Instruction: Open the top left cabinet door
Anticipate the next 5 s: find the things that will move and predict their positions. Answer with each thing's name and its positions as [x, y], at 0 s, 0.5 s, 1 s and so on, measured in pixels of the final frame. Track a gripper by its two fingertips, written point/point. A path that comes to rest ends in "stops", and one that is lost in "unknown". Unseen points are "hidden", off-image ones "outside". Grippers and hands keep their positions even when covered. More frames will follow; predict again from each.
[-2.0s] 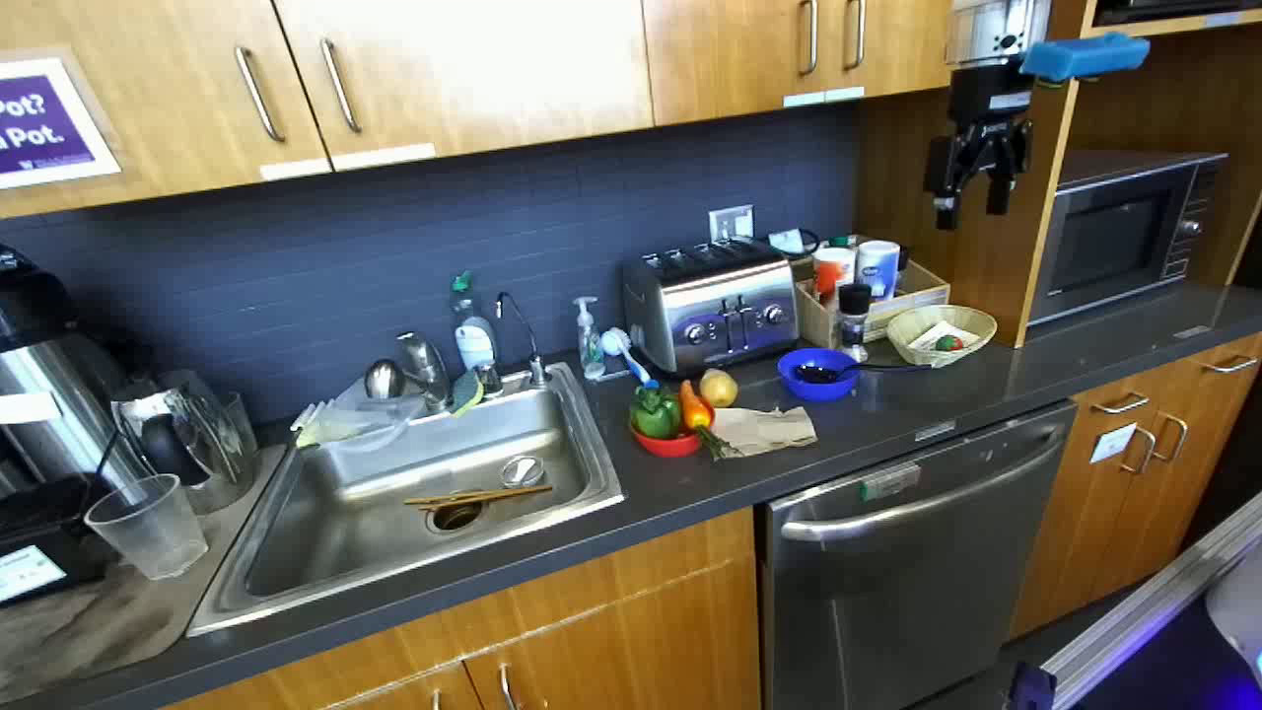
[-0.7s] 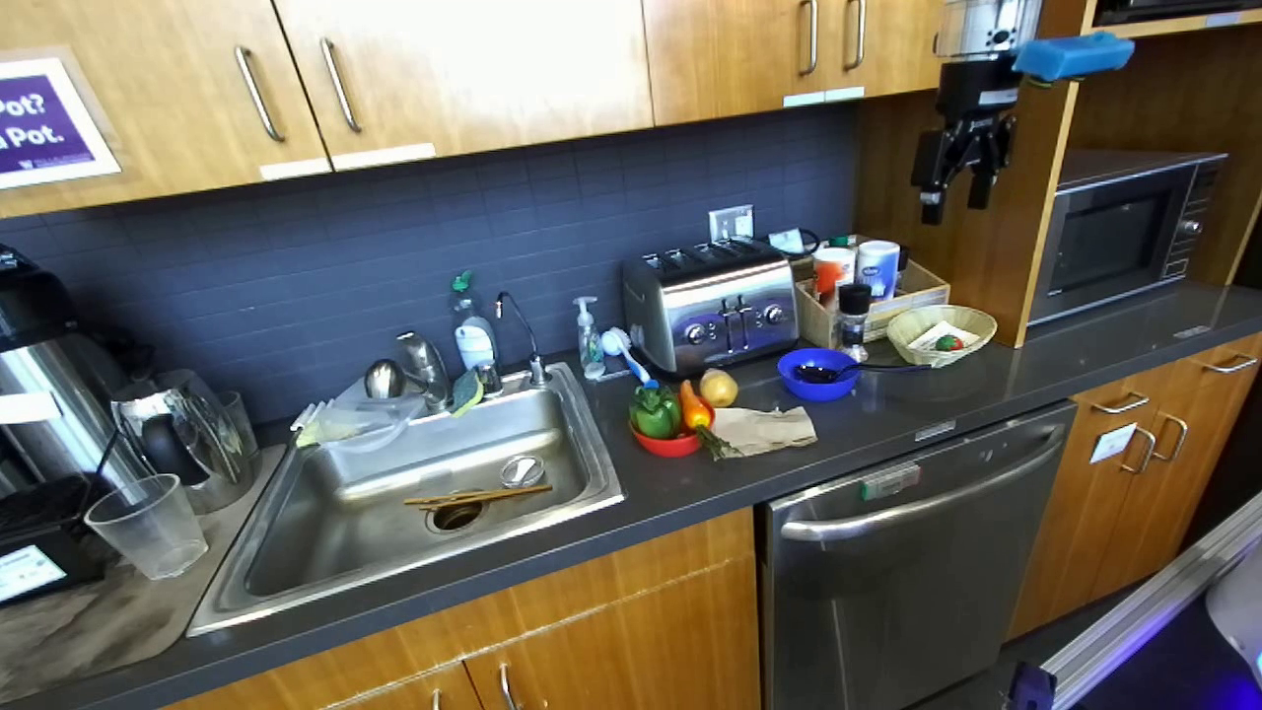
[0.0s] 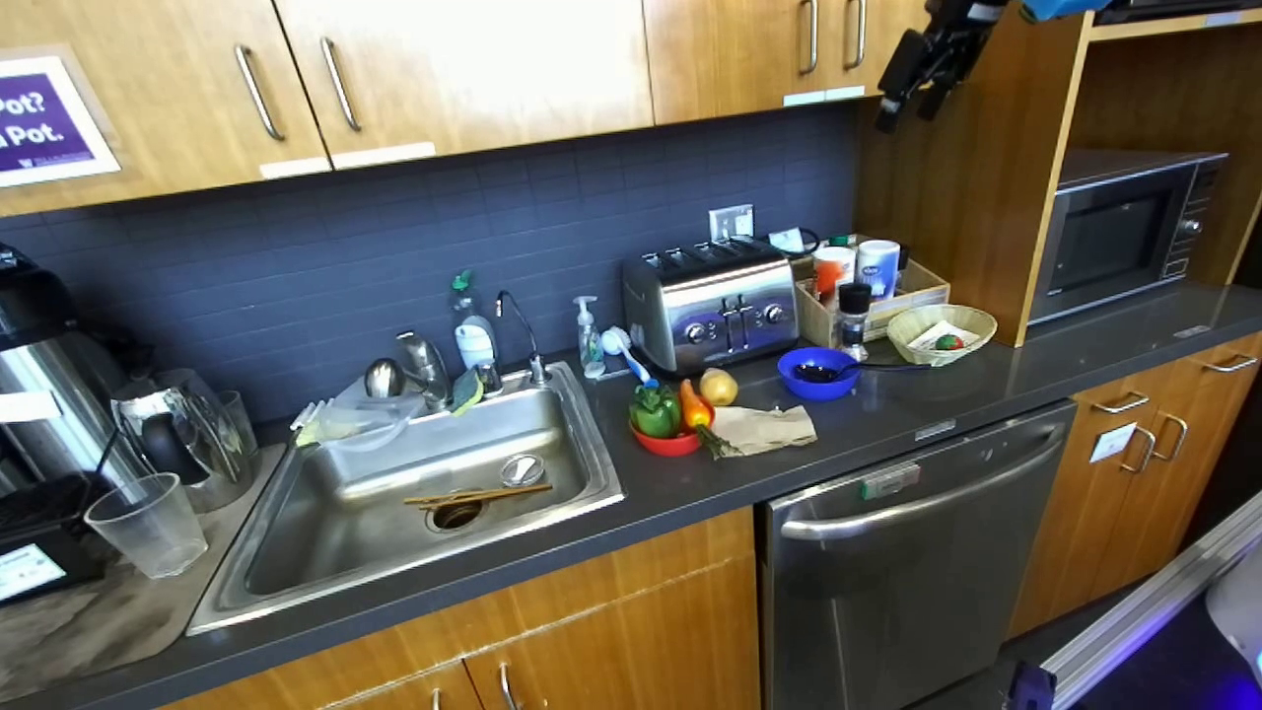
gripper: [920, 120]/[882, 132] [881, 75]/[846, 81] [856, 55]/[820, 59] [866, 27]/[825, 26] [857, 40]/[812, 32] [849, 40]/[804, 28] [850, 10]/outside [844, 31]/[796, 19] [844, 31]/[797, 19] [840, 22]/[793, 6] [843, 0]/outside

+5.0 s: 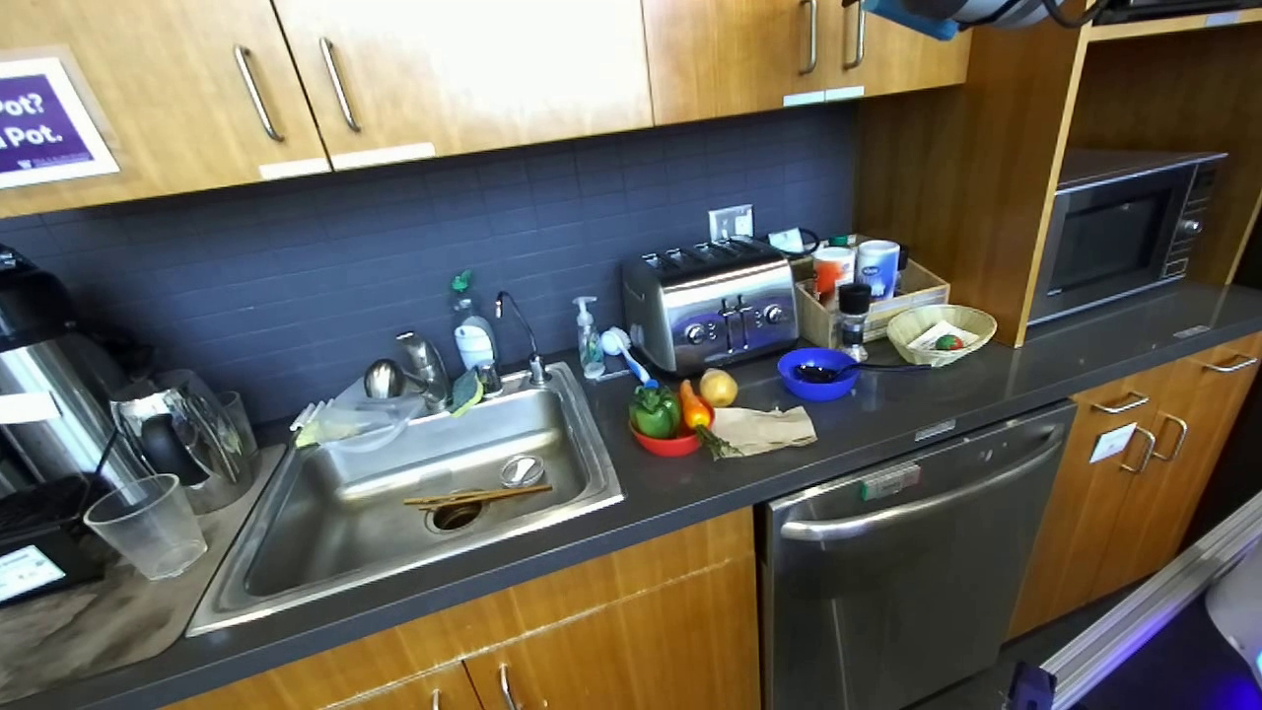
gripper: [843, 0]/outside [835, 34]/[789, 18] [828, 26]/[783, 10] [826, 46]/[782, 33] [838, 46]/[792, 33] [822, 44]/[798, 37] [808, 40]/[799, 38] [809, 40]/[800, 37] [819, 38]/[810, 36] [840, 65]/[830, 64] [854, 76]/[836, 75]

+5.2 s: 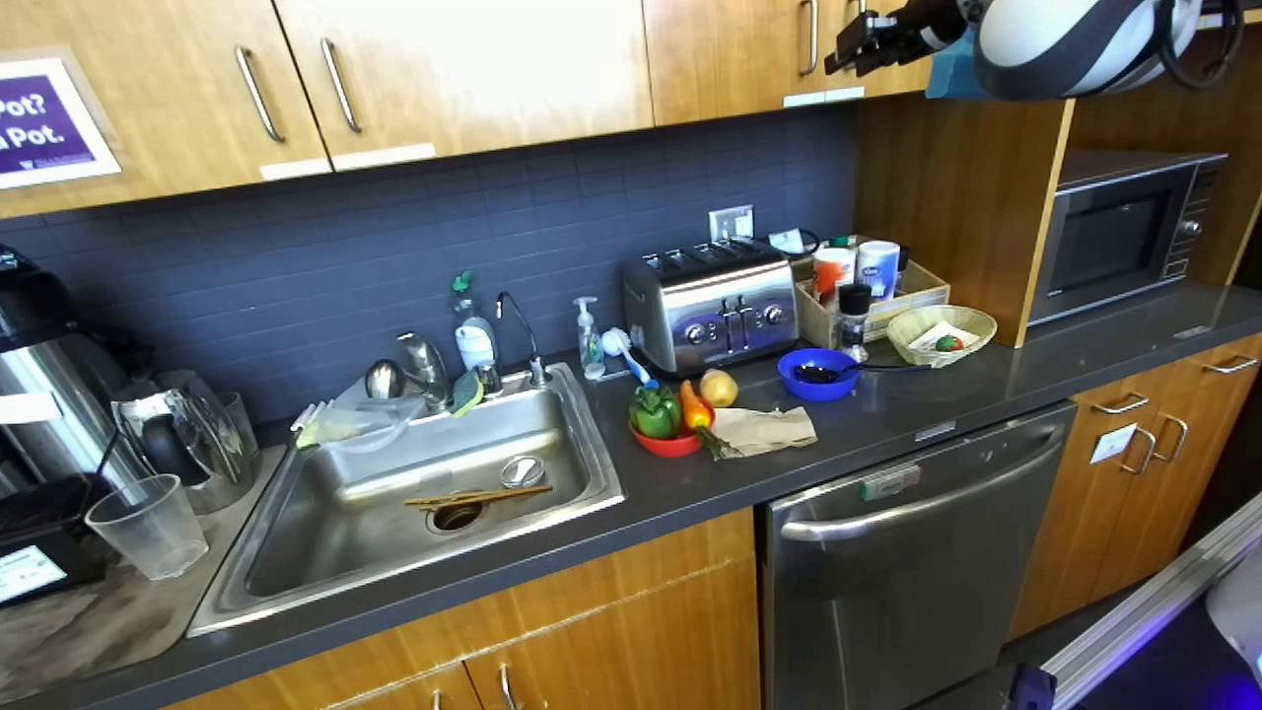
gripper: [856, 69]/[827, 67] [865, 29]/[816, 23] [864, 9]/[815, 0] [848, 17]/[799, 9] [840, 19]/[793, 11] [837, 26]/[789, 19] [830, 28]/[783, 22] [826, 30]/[779, 24] [828, 31]/[781, 25] [824, 30]/[782, 24] [807, 30]/[791, 28]

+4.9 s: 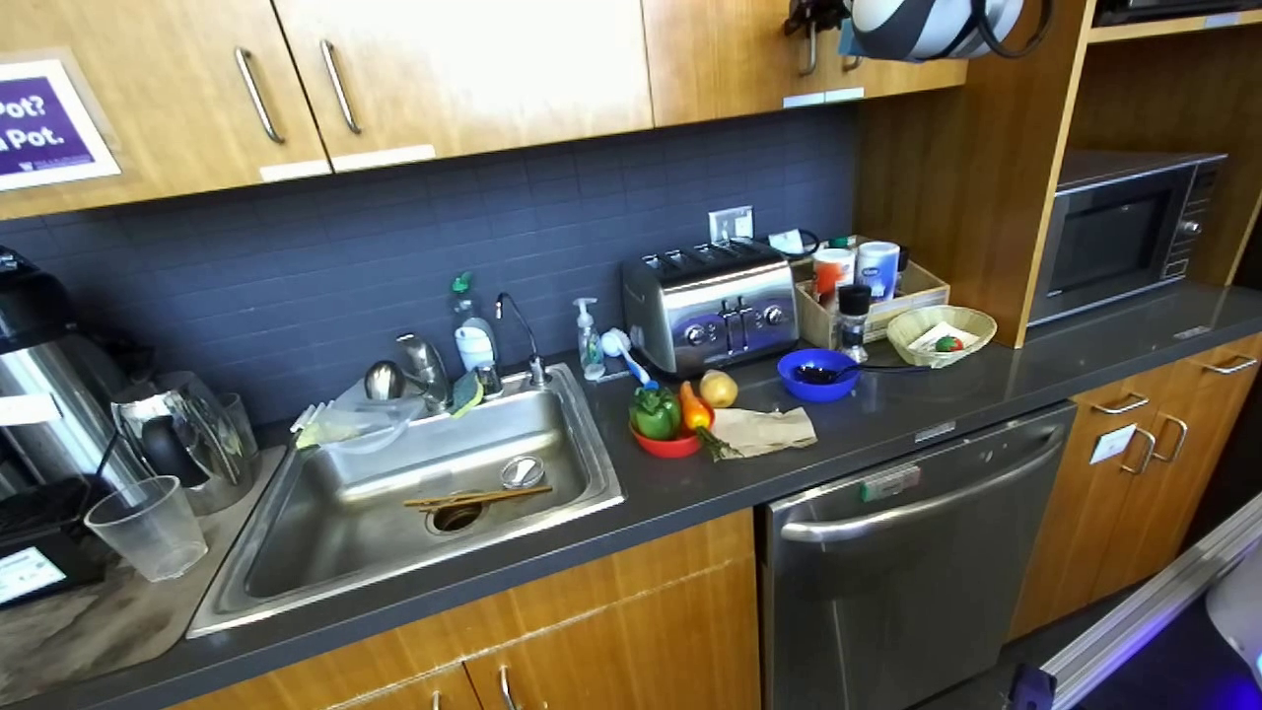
gripper: [808, 30]/[788, 27] [807, 30]/[799, 29] [807, 30]/[799, 29] [812, 28]/[805, 27] [822, 23]/[814, 22] [828, 20]/[819, 19] [832, 30]/[824, 29] [839, 57]/[831, 56] [827, 63]/[827, 63] [830, 64]/[822, 63] [845, 61]/[813, 59]

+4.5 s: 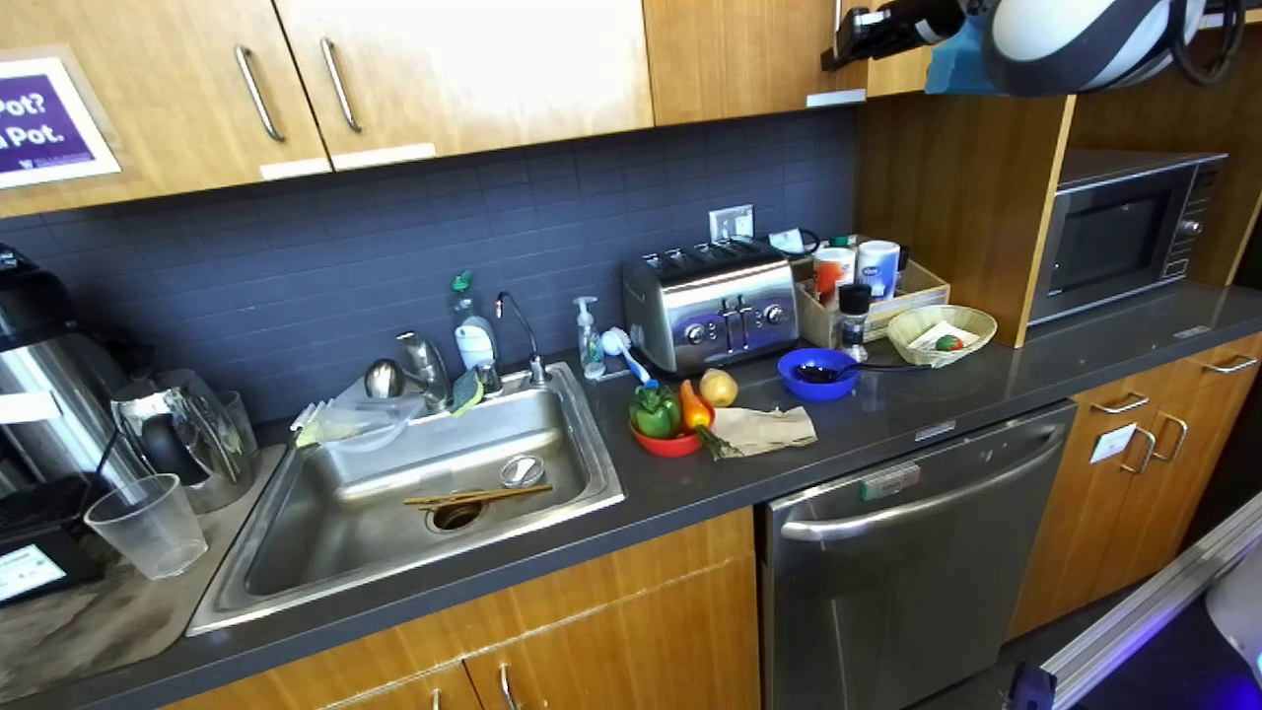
gripper: [829, 64]/[823, 63] [844, 62]/[813, 60] [863, 44]/[815, 39] [866, 32]/[818, 26] [865, 23]/[818, 16] [857, 21]/[811, 14] [849, 24]/[803, 16] [843, 18]/[798, 10] [833, 20]/[794, 12] [821, 21]/[807, 18] [819, 21]/[812, 20]

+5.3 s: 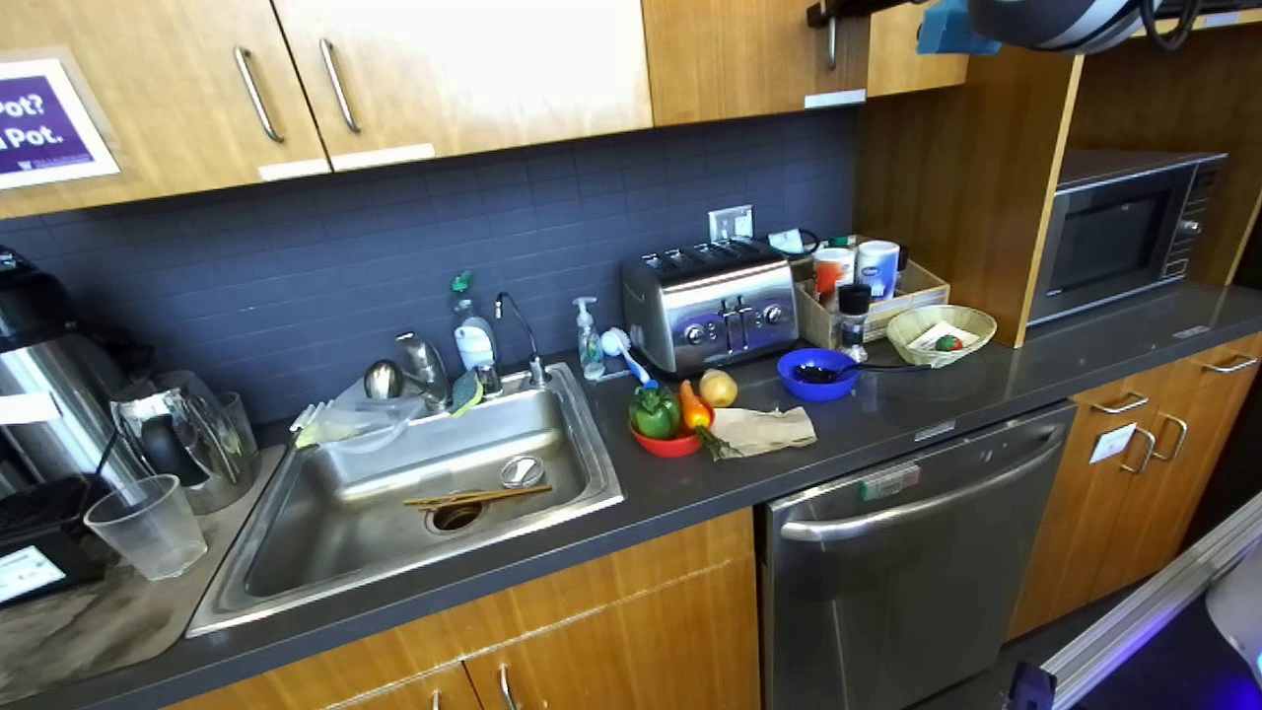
gripper: [816, 20]/[810, 20] [810, 46]/[804, 47] [808, 51]/[802, 52] [806, 51]/[800, 52] [806, 52]/[800, 53] [807, 52]/[801, 53] [808, 51]/[785, 55] [814, 49]/[779, 55] [816, 48]/[781, 54] [839, 50]/[805, 56] [886, 43]/[851, 53]

